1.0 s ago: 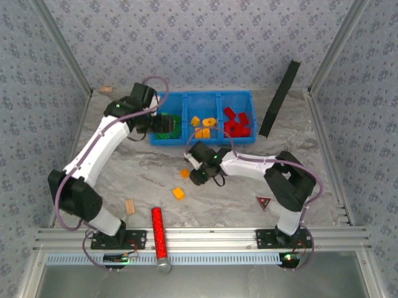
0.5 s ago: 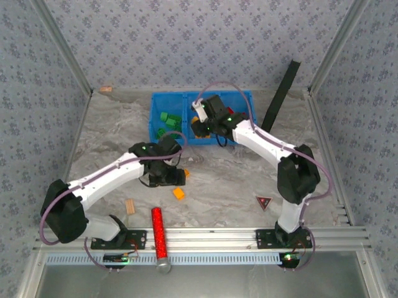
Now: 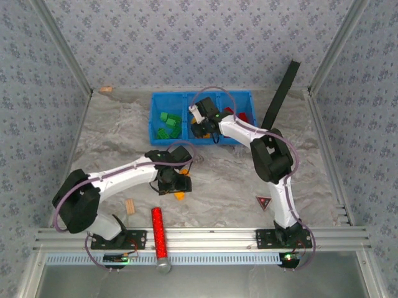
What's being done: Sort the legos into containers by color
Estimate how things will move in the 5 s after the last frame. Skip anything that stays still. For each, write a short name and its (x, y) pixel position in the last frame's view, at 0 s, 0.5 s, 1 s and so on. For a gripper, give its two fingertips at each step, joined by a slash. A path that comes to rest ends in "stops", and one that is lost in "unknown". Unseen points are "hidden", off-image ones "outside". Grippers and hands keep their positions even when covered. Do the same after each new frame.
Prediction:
orange lego brick: (179, 194) (179, 195) (177, 196) (191, 159) hidden hidden hidden hidden (193, 119) stops
robot's left gripper: (171, 192)/(187, 190) (172, 195)/(186, 193) (174, 197)/(183, 196) (187, 169)/(194, 168) (199, 129)/(206, 129) (202, 118)/(208, 118) (199, 119)/(206, 119) (198, 118)/(209, 118) (200, 100)/(212, 99) (177, 98)/(191, 97) (141, 132)/(158, 134)
robot's right gripper: (196, 130)/(201, 127) (194, 130)/(203, 124) (194, 124)/(207, 116) (206, 125)/(220, 116) (235, 154)/(252, 151) (234, 180)/(249, 179) (222, 186)/(239, 184) (209, 182)/(226, 176) (185, 180)/(202, 170) (174, 178)/(189, 167) (180, 176)/(190, 169)

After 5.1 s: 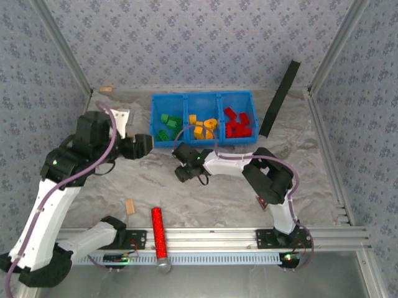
robot's left gripper: (135, 137)/(152, 139) (117, 155)/(136, 154) (105, 152)/(126, 148) (116, 152)/(137, 149) (122, 150)/(143, 148) (113, 141)/(135, 138) (101, 139)/(125, 134) (103, 149)/(125, 144) (113, 145)/(134, 143) stops
robot's right gripper: (181, 174)/(190, 169) (198, 168)/(204, 164) (202, 117)/(209, 114) (199, 113)/(205, 109) (199, 117)/(207, 113) (196, 118)/(207, 113) (198, 110)/(215, 103) (240, 127)/(263, 121) (263, 153)/(287, 152) (273, 152)/(295, 154) (265, 148)/(286, 148)

